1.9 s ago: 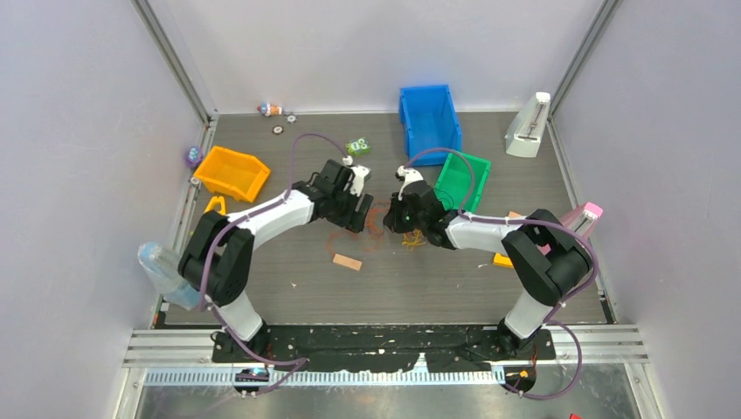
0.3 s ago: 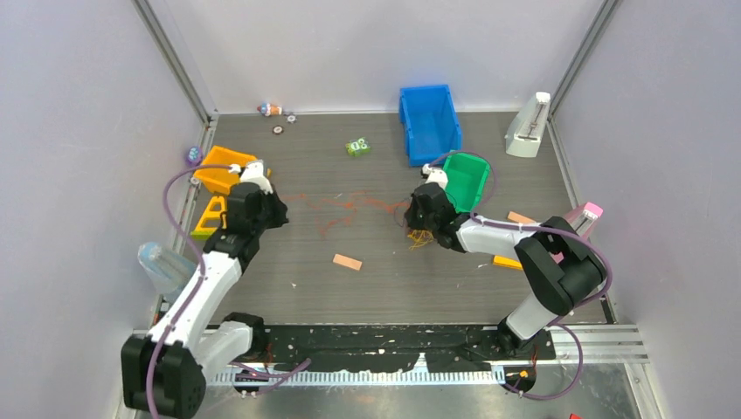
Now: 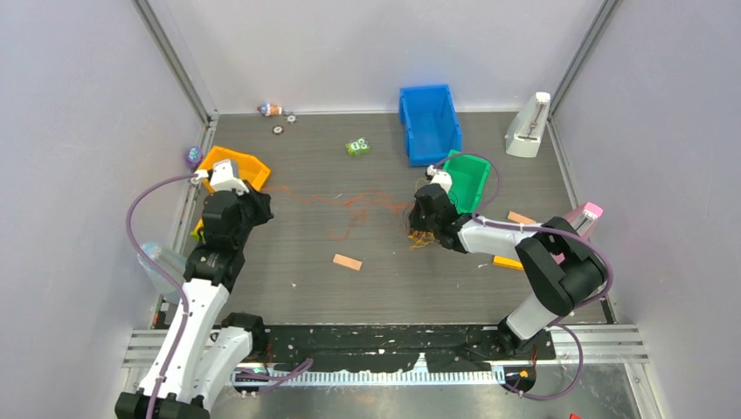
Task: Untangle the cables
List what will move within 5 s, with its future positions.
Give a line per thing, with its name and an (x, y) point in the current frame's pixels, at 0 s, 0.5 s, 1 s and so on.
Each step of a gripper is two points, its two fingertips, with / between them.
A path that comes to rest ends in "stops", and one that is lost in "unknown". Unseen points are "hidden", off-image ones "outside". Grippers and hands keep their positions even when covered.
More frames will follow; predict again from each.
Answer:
thin red-orange cable: (345, 205) (330, 201) (318, 198) (303, 202) (299, 201) (322, 189) (341, 168) (355, 140) (378, 134) (368, 141) (373, 143)
thin red-orange cable: (412, 223) (413, 233) (413, 239) (406, 238) (405, 240) (405, 241) (402, 237) stops
thin purple cable: (416, 219) (416, 221) (416, 222) (397, 223) hidden (399, 223) (403, 220) stops
robot's left gripper: (266, 195)/(266, 195) (202, 178)/(202, 177) (205, 172)/(206, 172) (201, 164)/(202, 163) (194, 160)/(195, 159) (221, 164)/(221, 164) (294, 182)/(294, 182) (339, 187)/(339, 187) (365, 173)/(367, 174) (317, 168)/(346, 170) (324, 148)/(352, 162)
robot's right gripper: (412, 216)/(413, 216) (415, 215)/(416, 215) (404, 215)/(427, 219) (373, 208)/(399, 197) (340, 236)/(358, 216) (351, 202)/(352, 201) (348, 117)/(349, 116) (337, 90)/(339, 89) (361, 92)/(362, 91) (364, 97)/(365, 97) (361, 101)/(362, 101)

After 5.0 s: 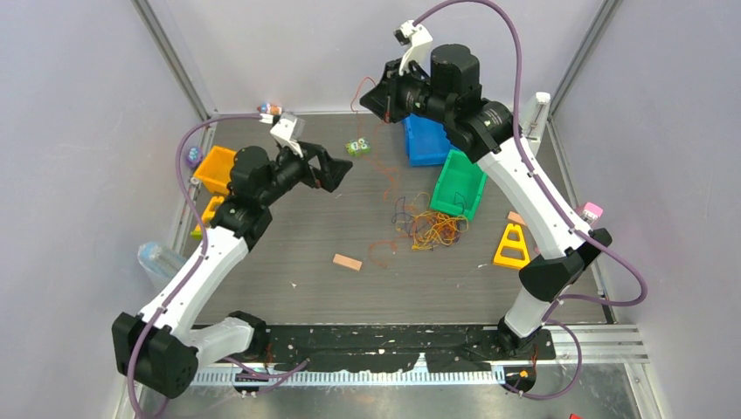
thin red-orange cable: (373, 144) (371, 150) (375, 162) (359, 124) (349, 99) (390, 98) (421, 102) (427, 121) stops
robot's left gripper: (323, 148)/(351, 162) (366, 134)/(385, 153) (383, 143)/(383, 143) (362, 104)/(362, 104) (343, 66)/(344, 66) (385, 85)/(385, 85) (411, 82)/(415, 80) (403, 91)/(423, 85) (370, 106)/(396, 103) (347, 197)/(374, 199) (353, 231)/(377, 239)
robot's right gripper: (361, 101)/(362, 101) (358, 105)/(359, 105) (354, 115)/(382, 106) (370, 205)/(387, 199) (390, 217)/(402, 216) (413, 194)/(440, 197) (439, 181)/(466, 189) (444, 180)/(471, 189) (441, 182)/(467, 191) (437, 225)/(464, 230) (423, 244)/(447, 245)

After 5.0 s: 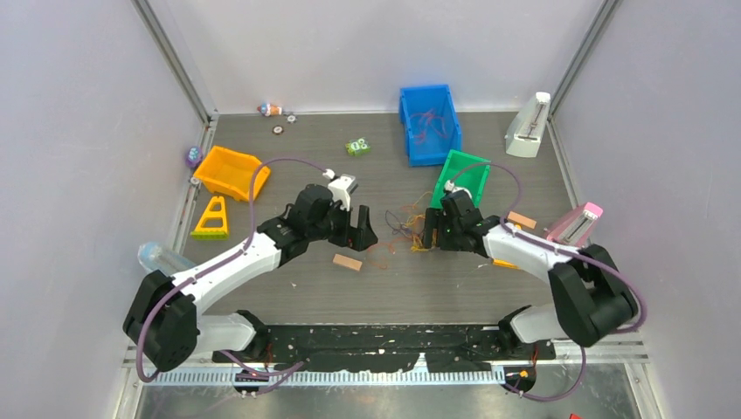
yellow and orange cable bundle: (425, 229) (418, 230) (422, 234) (425, 238) (423, 238) (416, 226) (415, 219) (419, 210) stops
robot's left gripper: (352, 230)/(377, 239) (358, 240)/(380, 253) (373, 241)/(394, 257) (377, 243)/(397, 257) (376, 245)/(395, 260) (377, 236)/(396, 253) (380, 233)/(397, 249) (387, 234)/(402, 249) (396, 225)/(407, 235) (396, 227)/(401, 232) (403, 229)/(404, 229)
robot's right gripper: (423, 243)/(448, 245) (418, 249)/(419, 249) (430, 242)/(458, 242) (425, 239)/(453, 239) (425, 247)/(432, 247) (418, 232)/(420, 232) (419, 220)/(421, 220) (424, 213)/(426, 213) stops

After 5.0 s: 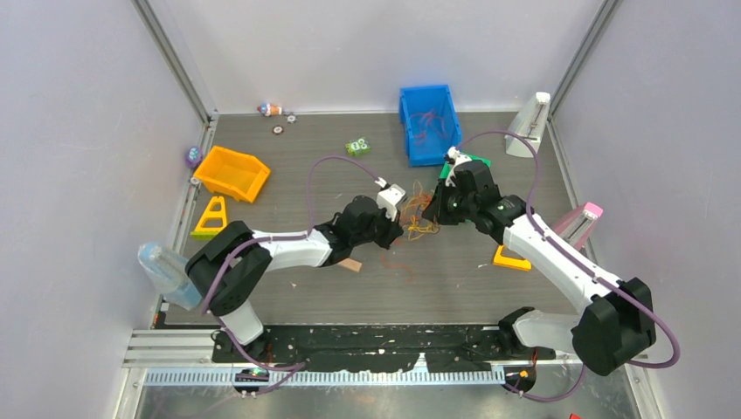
thin red-orange cable: (404, 233) (387, 227) (369, 219) (353, 213) (351, 202) (357, 187) (361, 176) stops
thin purple cable: (406, 220) (388, 217) (368, 213) (356, 211) (356, 201) (364, 186) (370, 175) stops
yellow and orange cable bundle: (419, 213) (437, 227) (448, 236) (442, 241) (439, 243) (438, 242) (438, 242) (438, 245) stops
robot's left gripper: (403, 230)/(404, 231) (373, 233)/(373, 233) (317, 206)/(318, 206) (292, 204)/(293, 204) (332, 188)/(333, 188) (328, 149)/(328, 149) (341, 136)/(341, 136) (340, 136)/(340, 136) (337, 141)/(338, 142) stops
robot's right gripper: (425, 214)/(427, 215) (451, 237)/(453, 238) (466, 241)/(467, 241) (457, 242)/(467, 244) (436, 221)/(467, 223) (417, 208)/(443, 204) (400, 195)/(419, 187) (383, 211)/(397, 204) (396, 226)/(413, 218) (400, 238)/(418, 231) (394, 228)/(396, 227)

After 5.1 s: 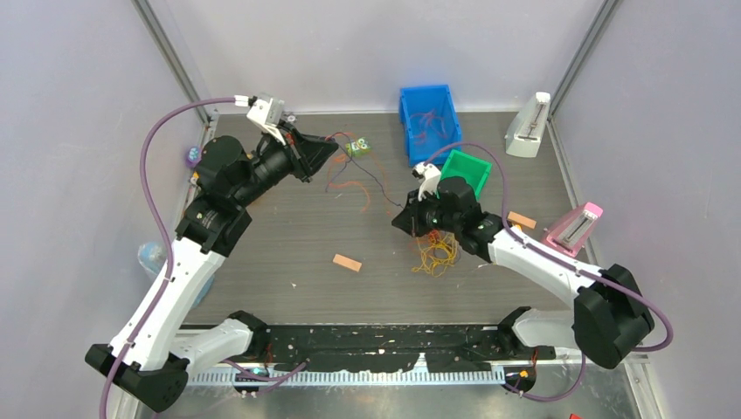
thin red-orange cable: (360, 178) (380, 235) (380, 232) (380, 233) (377, 223) (378, 208) (394, 166) (401, 130) stops
thin purple cable: (366, 177) (376, 228) (366, 229) (366, 229) (368, 230) (374, 229) (394, 219) (395, 205) (396, 201) (396, 201) (385, 200)
robot's left gripper: (336, 142)/(336, 142) (333, 149)/(335, 150) (340, 174)/(348, 177) (339, 189)/(348, 192) (338, 194)/(346, 197) (337, 196)/(345, 198) (349, 189)/(359, 193) (365, 191)/(380, 197) (356, 190)/(372, 208) (366, 178)/(377, 193) (361, 180)/(361, 181)
robot's right gripper: (393, 222)/(394, 222) (389, 185)/(395, 182) (395, 230)/(411, 224) (389, 223)/(406, 219) (394, 220)/(396, 220) (384, 184)/(385, 183) (390, 107)/(391, 107) (393, 85)/(394, 84) (397, 78)/(398, 77) (393, 82)/(394, 82) (410, 75)/(410, 75)

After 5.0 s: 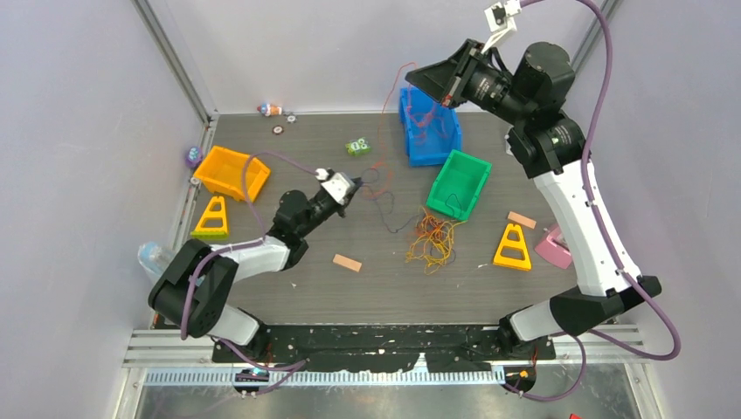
thin red-orange cable: (401, 128) (412, 128) (424, 127) (463, 133) (511, 141) (488, 71) (449, 73) (437, 105) (430, 124) stops
thin purple cable: (384, 200) (364, 199) (343, 198) (337, 206) (336, 217) (345, 224) (351, 223) (356, 224) (361, 226) (361, 225) (359, 220)
robot's left gripper: (362, 180)/(363, 181) (307, 191)/(307, 191) (295, 203)/(296, 203) (279, 214)/(280, 214) (286, 212)/(286, 212) (303, 213)/(304, 213) (310, 206)/(310, 205) (323, 205)/(324, 205) (330, 206)/(331, 206) (334, 205)/(334, 205) (323, 196)/(323, 196)
robot's right gripper: (409, 75)/(410, 75) (490, 69)/(491, 70) (477, 85)/(478, 85) (541, 83)/(542, 84) (517, 75)/(518, 76) (492, 12)/(494, 12) (462, 13)/(463, 13) (441, 69)/(442, 69) (425, 110)/(426, 111) (418, 111)/(436, 113) (394, 157)/(422, 156)

